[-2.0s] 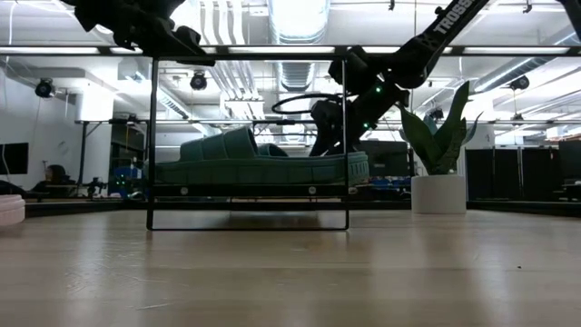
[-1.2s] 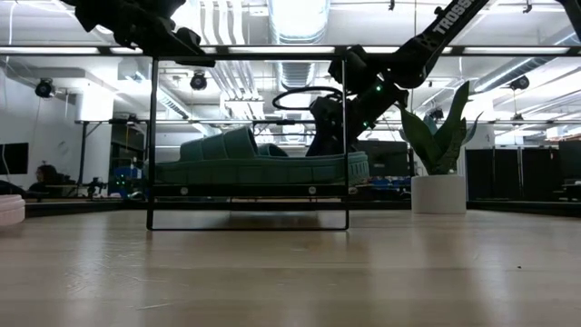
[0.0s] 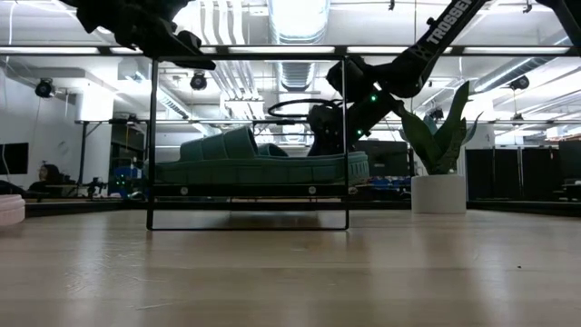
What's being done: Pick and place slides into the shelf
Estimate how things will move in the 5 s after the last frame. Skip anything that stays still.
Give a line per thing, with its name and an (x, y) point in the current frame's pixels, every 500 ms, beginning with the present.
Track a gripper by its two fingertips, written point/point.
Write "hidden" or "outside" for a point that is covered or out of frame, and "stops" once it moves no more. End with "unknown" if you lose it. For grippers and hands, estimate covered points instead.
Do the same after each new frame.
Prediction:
robot's left gripper: (211, 62)/(200, 59) (209, 72)/(197, 70) (209, 73)/(196, 70) (208, 75)/(196, 72) (208, 75)/(195, 73) (208, 75)/(195, 73) (208, 75)/(196, 72) (206, 71)/(194, 68) (205, 72)/(193, 68) (202, 64)/(190, 59) (199, 56)/(187, 52)
robot's right gripper: (306, 169)/(305, 166) (307, 160)/(307, 160) (308, 171)/(308, 171) (303, 168)/(303, 168) (308, 174)/(308, 174) (317, 166)/(315, 159) (306, 113)/(302, 110) (307, 116)/(295, 104) (294, 144)/(280, 131) (279, 150)/(268, 138) (277, 148)/(268, 139)

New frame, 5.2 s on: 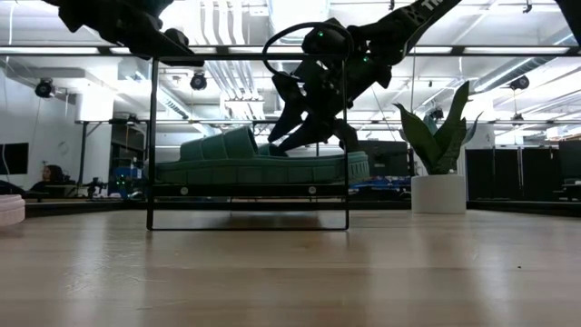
green slide: (281, 168) (279, 168) (273, 165) (269, 164) (267, 165) stops
robot's left gripper: (200, 58)/(188, 54) (200, 61)/(187, 57) (199, 61)/(187, 56) (199, 61)/(187, 56) (199, 61)/(188, 56) (200, 61)/(188, 56) (200, 61)/(188, 56) (199, 65)/(190, 54) (155, 100)/(155, 74) outside outside
robot's right gripper: (276, 148)/(269, 140) (270, 160)/(269, 159) (266, 145)/(266, 145) (260, 126)/(260, 126) (255, 138)/(255, 138) (254, 144)/(254, 144) (265, 154)/(258, 147) (279, 97)/(275, 91) (309, 22)/(308, 19) (317, 32)/(316, 29) (318, 32)/(316, 30)

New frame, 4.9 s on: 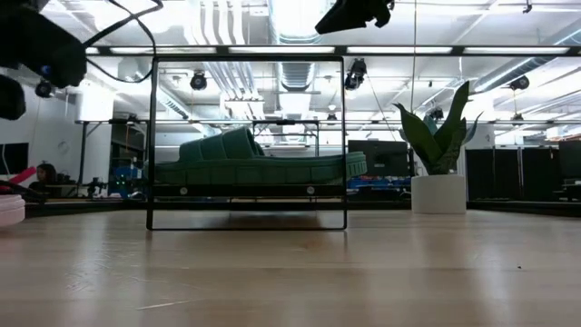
pink slide: (7, 210) (7, 210) (0, 210) hidden hidden (31, 15) (69, 3) (90, 1) (100, 0) (103, 0) hidden
robot's right gripper: (318, 32)/(316, 30) (318, 32)/(316, 30) (318, 32)/(316, 31) (318, 32)/(316, 31) (318, 32)/(316, 31) (309, 10)/(308, 7) outside outside outside outside outside

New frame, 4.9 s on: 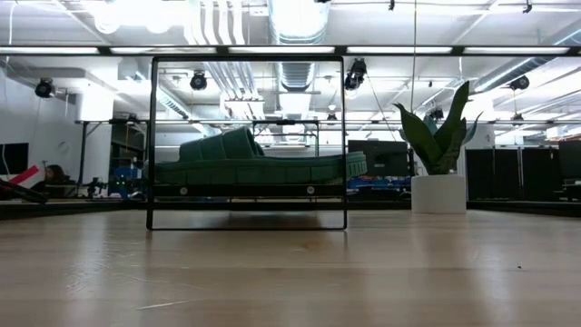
pink slide: hidden hidden (251, 40) (258, 69) (268, 116) (277, 145) (283, 158) (285, 165) (284, 169) stops
robot's right gripper: outside outside (292, 7)/(292, 6) (319, 52)/(318, 52) (311, 102)/(311, 101) (313, 130)/(312, 130) (322, 151)/(320, 149) (327, 167)/(320, 162) (335, 172)/(324, 163) (339, 125)/(332, 118) (340, 45)/(343, 47)

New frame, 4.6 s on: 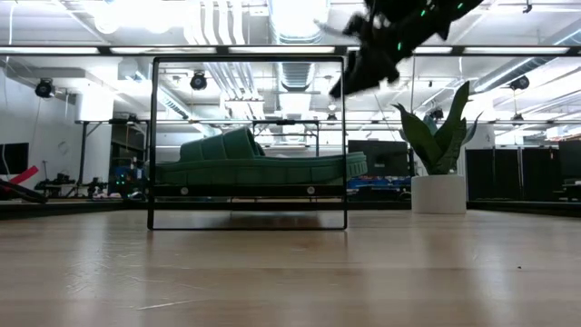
robot's left gripper: outside (173, 2)/outside (170, 16)/(170, 16) (137, 58)/(137, 58) (142, 75)/(142, 75) (143, 80)/(143, 80) (139, 80)/(139, 80) (145, 86)/(145, 86) stops
robot's right gripper: (334, 103)/(330, 99) (341, 43)/(345, 45) (341, 55)/(345, 58) (345, 64)/(348, 68) (368, 91)/(366, 98) (424, 88)/(418, 96) (450, 91)/(450, 91) (454, 95)/(454, 95) (460, 92)/(460, 92) (454, 92)/(453, 92) (452, 93)/(452, 93)

